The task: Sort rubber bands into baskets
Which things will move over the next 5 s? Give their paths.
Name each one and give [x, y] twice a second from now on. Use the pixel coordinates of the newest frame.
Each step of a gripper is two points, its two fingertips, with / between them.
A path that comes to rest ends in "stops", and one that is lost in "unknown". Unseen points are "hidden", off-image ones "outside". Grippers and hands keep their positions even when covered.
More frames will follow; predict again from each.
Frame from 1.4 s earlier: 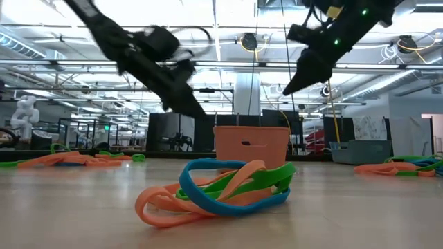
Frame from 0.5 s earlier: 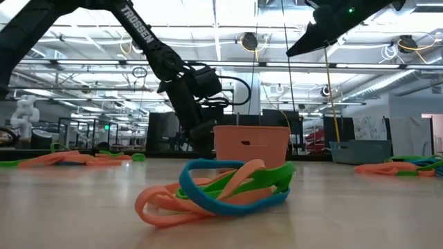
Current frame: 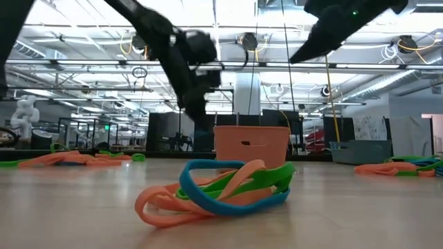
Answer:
blue rubber band: hidden hidden hidden hidden hidden hidden hidden hidden hidden [344, 118] [300, 92]
robot's left gripper: [207, 129]/[207, 129] [246, 90]/[246, 90] [253, 115]/[253, 114] [252, 115]/[253, 115] [218, 78]/[212, 75] [220, 55]/[212, 50] [217, 59]/[208, 54] [213, 56]/[204, 50] [219, 53]/[211, 47] [278, 79]/[276, 66] [284, 84]/[285, 72]
robot's right gripper: [291, 63]/[290, 64] [298, 84]/[296, 86] [299, 85]/[297, 88] [300, 85]/[298, 88] [381, 52]/[373, 65] outside outside outside outside [327, 105]/[327, 105] [284, 89]/[284, 89]

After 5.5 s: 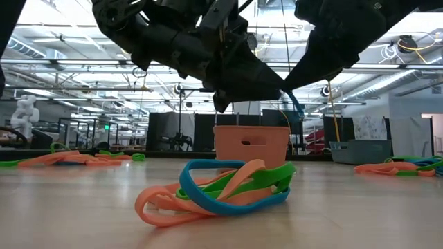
blue rubber band: [293, 103] [284, 107] hidden hidden hidden hidden hidden hidden hidden hidden hidden
blue rubber band: [69, 163] [69, 163] [69, 163] [69, 163] [69, 163] [69, 163] [69, 163] [69, 163] [71, 161] [86, 149] [113, 112]
robot's left gripper: [280, 94]/[283, 84] [278, 97]/[278, 97] [254, 129]/[254, 129] [246, 138]/[249, 137] [232, 111]/[235, 108] [159, 110]/[159, 109] [75, 131]/[72, 133] [62, 153]/[60, 157] [61, 162]/[60, 164] [86, 144]/[86, 144] [118, 99]/[118, 99]
robot's right gripper: [282, 90]/[282, 90] [282, 90]/[282, 90] [290, 104]/[289, 104] [291, 108]/[291, 107] [292, 109]/[292, 107] [291, 107]/[290, 107] [285, 101]/[285, 102] [280, 96]/[280, 98] stops

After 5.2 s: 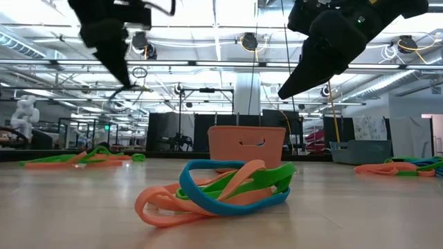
blue rubber band: [126, 94] [203, 103] [239, 112] hidden hidden hidden hidden hidden hidden hidden hidden
blue rubber band: [425, 163] [425, 163] [425, 163] [425, 163] [425, 163] [418, 161] [360, 113] [307, 67] [290, 60] [284, 54] [277, 59]
robot's left gripper: [131, 88]/[131, 88] [217, 76]/[217, 76] [236, 110]/[236, 110] [236, 111]/[238, 111] [245, 96]/[248, 96] [243, 98]/[246, 98] [262, 68]/[261, 61] [275, 40]/[276, 29] [277, 35]/[279, 24] [275, 43]/[277, 32] [274, 45]/[276, 38]
robot's right gripper: [280, 96]/[280, 98] [303, 111]/[302, 111] [387, 121]/[388, 118] [437, 147]/[436, 142] [425, 170]/[424, 164] [417, 161]/[417, 161] [356, 98]/[356, 98] [297, 51]/[297, 51] [284, 49]/[284, 49] [277, 40]/[277, 40] [275, 43]/[275, 43]

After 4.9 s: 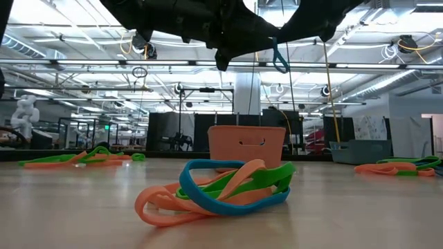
blue rubber band: [280, 55] [270, 68] [257, 86] [234, 117] hidden hidden hidden hidden hidden hidden hidden
robot's left gripper: [275, 43]/[277, 32] [274, 43]/[274, 43] [255, 85]/[255, 85] [234, 113]/[234, 112] [229, 115]/[231, 113] [215, 115]/[218, 115] [206, 120]/[209, 118] [208, 103]/[211, 101] [208, 103]/[210, 102] stops
robot's right gripper: [275, 42]/[275, 42] [275, 43]/[275, 43] [283, 54]/[283, 55] [289, 61]/[289, 62] [289, 61]/[289, 62] [288, 62]/[289, 63] [278, 93]/[280, 90] [245, 130]/[249, 129] [243, 150]/[245, 149] [246, 162]/[247, 161] [250, 140]/[250, 140]

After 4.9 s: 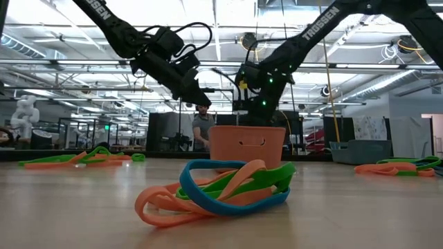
blue rubber band: hidden hidden [248, 94] [255, 116] [249, 118] [236, 101] [228, 97] [221, 95] [226, 90] [242, 109] hidden
robot's left gripper: [207, 104]/[210, 103] [209, 105]/[209, 103] [221, 76]/[216, 71] [235, 86]/[234, 84] [230, 93]/[229, 91] [233, 92]/[230, 87] [233, 91]/[232, 90] [229, 95]/[229, 95] [234, 88]/[234, 88] [249, 110]/[248, 110] [248, 115]/[245, 117]
robot's right gripper: [249, 147]/[249, 147] [255, 109]/[255, 109] [248, 88]/[248, 88] [257, 105]/[257, 105] [249, 112]/[249, 112] [232, 83]/[232, 83] [233, 83]/[233, 83] [252, 94]/[253, 95] [302, 116]/[303, 117] stops

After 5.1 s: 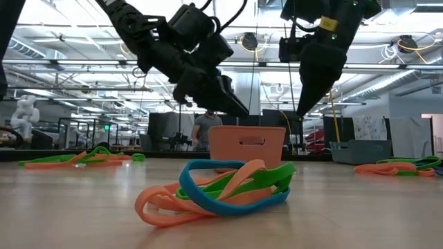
blue rubber band: hidden hidden hidden hidden hidden hidden hidden [429, 101] [335, 67] [278, 43] [274, 40]
robot's left gripper: [248, 112]/[245, 114] [210, 89]/[204, 87] [193, 51]/[179, 45] [197, 84]/[181, 80] [199, 91]/[183, 87] [199, 91]/[184, 86] [202, 88]/[186, 84] [229, 17]/[210, 6] [268, 28]/[254, 14] [270, 30]/[258, 16] [269, 46]/[259, 34]
robot's right gripper: [299, 115]/[300, 116] [306, 106]/[306, 112] outside outside outside outside outside outside [299, 52]/[299, 52] [312, 53]/[312, 53] [302, 51]/[302, 51]

